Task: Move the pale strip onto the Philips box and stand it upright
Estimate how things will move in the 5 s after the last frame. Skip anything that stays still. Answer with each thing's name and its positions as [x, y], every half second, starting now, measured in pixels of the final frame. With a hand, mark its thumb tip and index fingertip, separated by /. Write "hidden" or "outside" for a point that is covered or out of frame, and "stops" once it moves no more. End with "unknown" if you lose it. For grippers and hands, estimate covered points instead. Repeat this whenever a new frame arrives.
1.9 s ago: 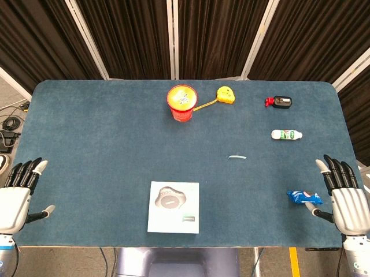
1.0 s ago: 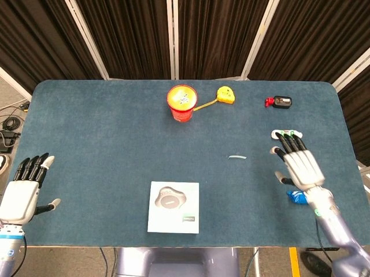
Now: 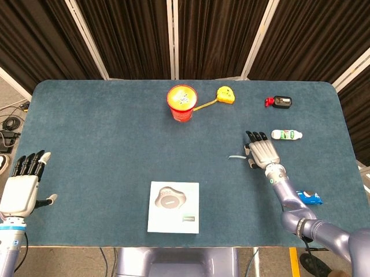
pale thin strip: [237, 157] [237, 157] [233, 159] [218, 164] [199, 184] [195, 194] stops
left robot hand: [55, 196]/[49, 154] [54, 194]/[47, 152] [54, 194]/[47, 152] [56, 195]/[48, 152] [56, 195]/[49, 152] [56, 195]/[48, 152] [56, 195]/[48, 152] [58, 196]/[52, 153] [79, 178]/[87, 149] [140, 185]/[156, 178] [179, 206]/[193, 202]
right robot hand: [250, 160]/[247, 154] [245, 160]/[243, 155] [240, 160]/[238, 156] [226, 162]/[224, 159] [206, 180]/[200, 175] [195, 191]/[188, 186] [188, 193]/[172, 180] [195, 181]/[173, 162] [282, 170]/[264, 134] [302, 194]/[304, 152] [313, 190]/[319, 148]

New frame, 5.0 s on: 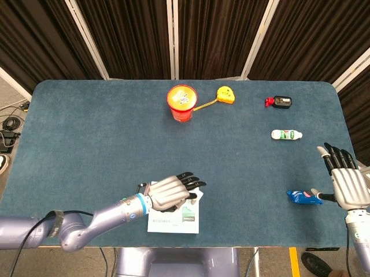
left robot hand: [179, 206]/[193, 202] [179, 207]/[193, 203] [178, 212]/[191, 207] [177, 211]/[190, 206] [175, 213]/[189, 208] [174, 212]/[188, 208] [174, 213]/[187, 208] [174, 214]/[187, 209] [175, 215]/[187, 211] [172, 212]/[185, 207] [173, 213]/[186, 207]
right robot hand: [313, 190]/[319, 148] [314, 189]/[321, 147] [314, 189]/[322, 147] [315, 188]/[322, 146] [315, 188]/[323, 146] [316, 188]/[324, 145] stops

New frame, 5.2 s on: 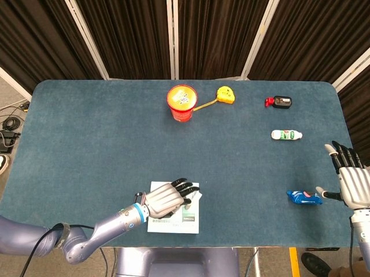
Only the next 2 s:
left robot hand: [173, 213]/[187, 208] [175, 214]/[188, 209] [175, 209]/[189, 203] [154, 185]/[169, 167] [98, 170]/[102, 128]

